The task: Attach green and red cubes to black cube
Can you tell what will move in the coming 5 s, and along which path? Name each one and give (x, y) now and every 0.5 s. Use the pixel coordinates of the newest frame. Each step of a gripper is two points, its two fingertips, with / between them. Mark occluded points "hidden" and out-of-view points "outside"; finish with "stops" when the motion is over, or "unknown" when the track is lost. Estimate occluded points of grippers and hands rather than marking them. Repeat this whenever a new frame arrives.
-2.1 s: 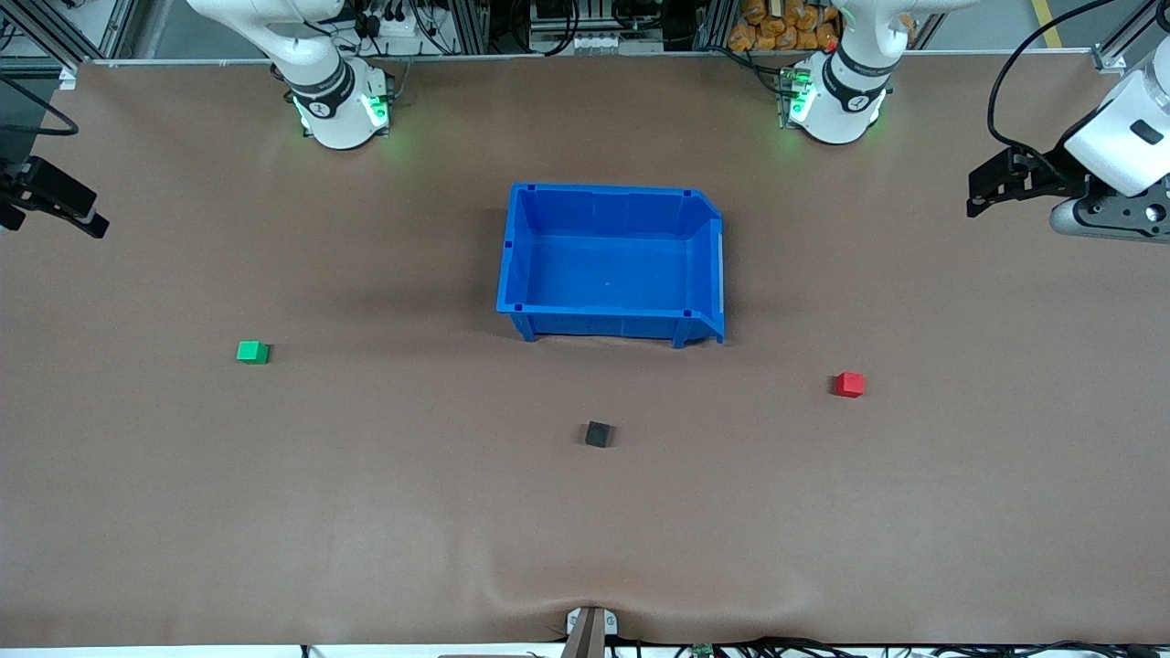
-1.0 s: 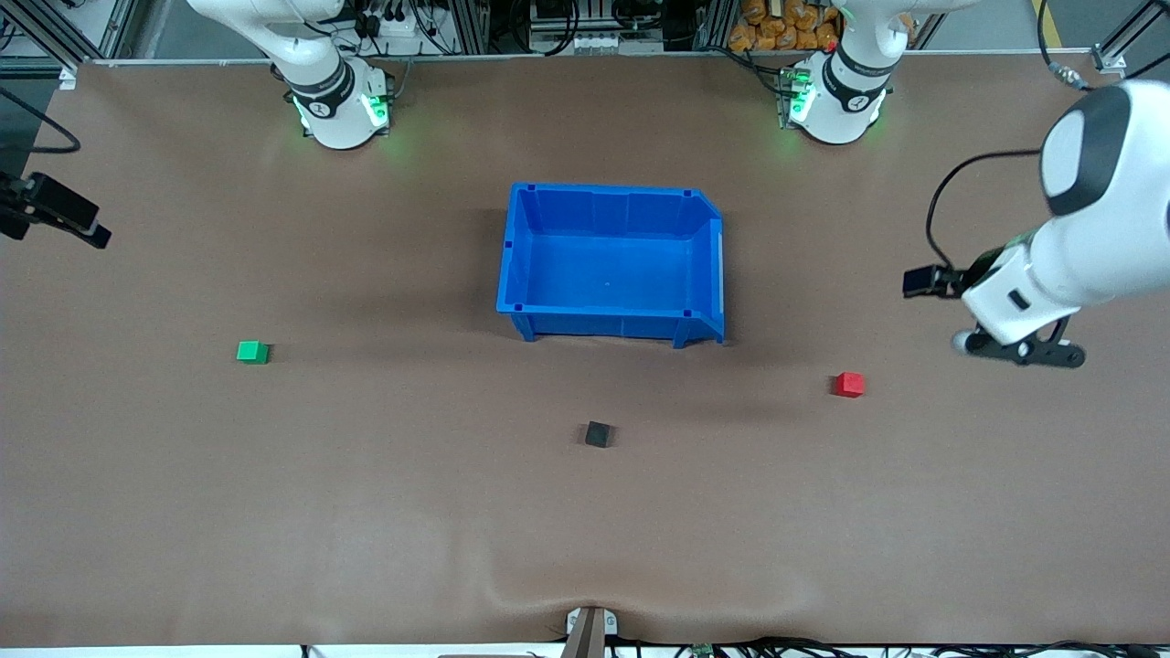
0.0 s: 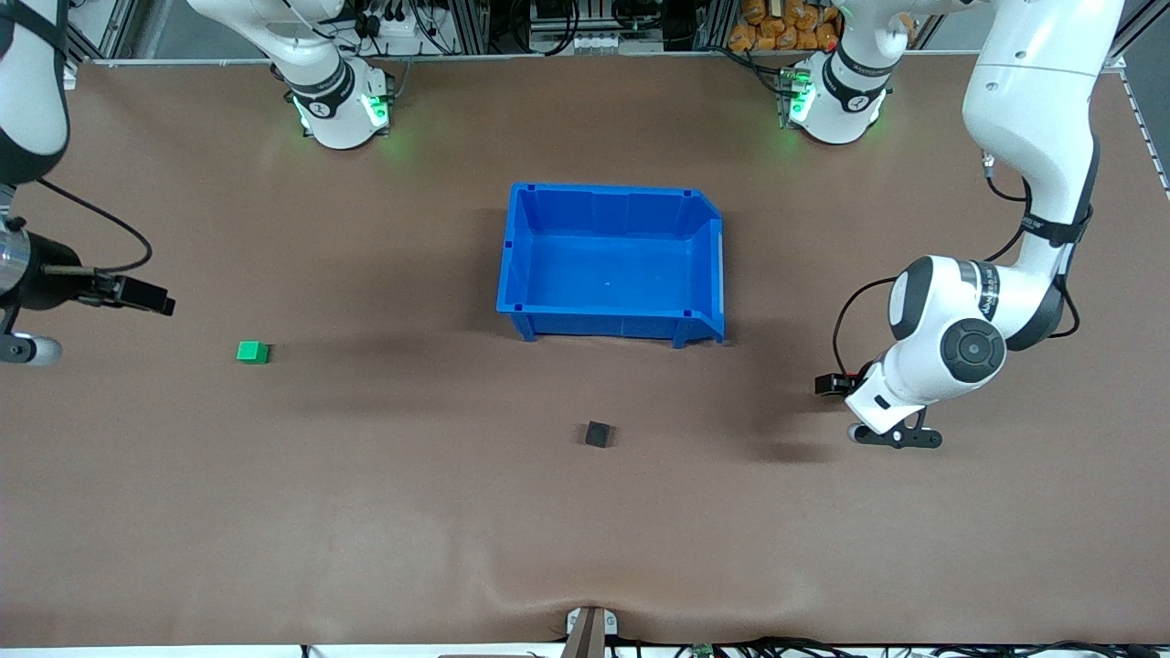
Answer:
green cube: (252, 351) (252, 351) (252, 351) (252, 351) (252, 351) (252, 351) (252, 351) (248, 352) (250, 357) (270, 362) (315, 364)
red cube: (850, 384) (850, 384) (850, 384) (843, 386) (823, 399) (788, 419) (730, 430) (663, 427) (638, 425) (632, 428) (625, 430)
robot's left gripper: (828, 396)/(880, 398) (820, 400)/(869, 402) (833, 396)/(882, 399) (836, 398)/(856, 397) (824, 416)/(842, 407) (800, 437)/(811, 421) (729, 445)/(734, 426) (667, 439)/(669, 419) (647, 438)/(649, 419) (640, 440)/(642, 421) (635, 442)/(636, 423)
robot's right gripper: (104, 299)/(169, 307) (121, 324)/(181, 334) (140, 334)/(196, 346) (173, 346)/(224, 358) (188, 351)/(235, 364) (204, 355)/(248, 368) (226, 356)/(265, 362) (242, 350)/(261, 352) (234, 351)/(252, 358) (266, 356)/(282, 367) (317, 356)/(329, 372)

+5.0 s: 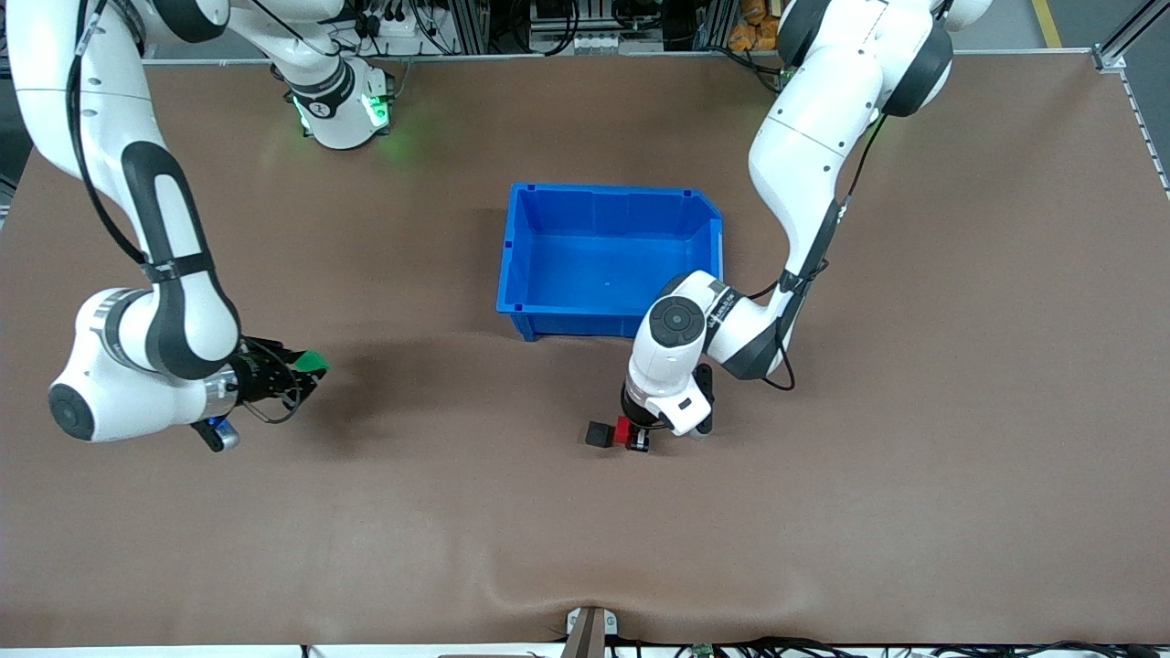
green cube: (311, 364) (349, 369) (398, 384) (438, 398) (475, 415) (506, 425) (537, 435) (559, 439) (569, 434) (575, 429) (577, 426)
robot's left gripper: (635, 442)/(636, 423) (630, 442)/(631, 423) (631, 450)/(632, 414) (637, 462)/(643, 417) (693, 469)/(709, 419) (791, 445)/(817, 395) (853, 344)/(901, 308) (951, 287)/(1018, 271) (959, 243)/(1035, 245) (956, 229)/(1035, 233) (990, 220)/(1070, 221)
robot's right gripper: (311, 356)/(324, 372) (352, 360)/(361, 380) (403, 374)/(407, 396) (441, 382)/(441, 405) (490, 409)/(485, 432) (524, 436)/(517, 458) (546, 441)/(540, 463) (566, 428)/(561, 449) (573, 425)/(569, 445) (580, 421)/(576, 441) (582, 411)/(575, 450)

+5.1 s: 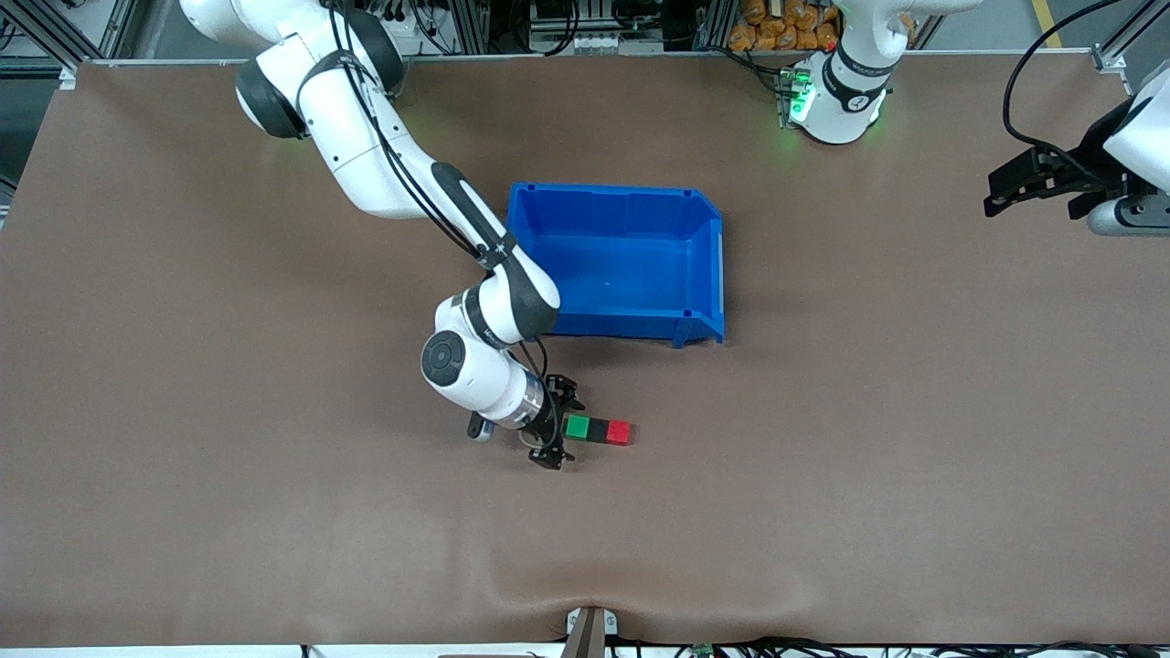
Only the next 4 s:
robot's right gripper: (581, 411)/(572, 456) (549, 410)/(538, 463) (468, 403)/(464, 459) (381, 388)/(387, 449) (279, 362)/(296, 421) (166, 323)/(206, 364) (60, 290)/(124, 304) (45, 275)/(113, 280) (34, 260)/(105, 263)

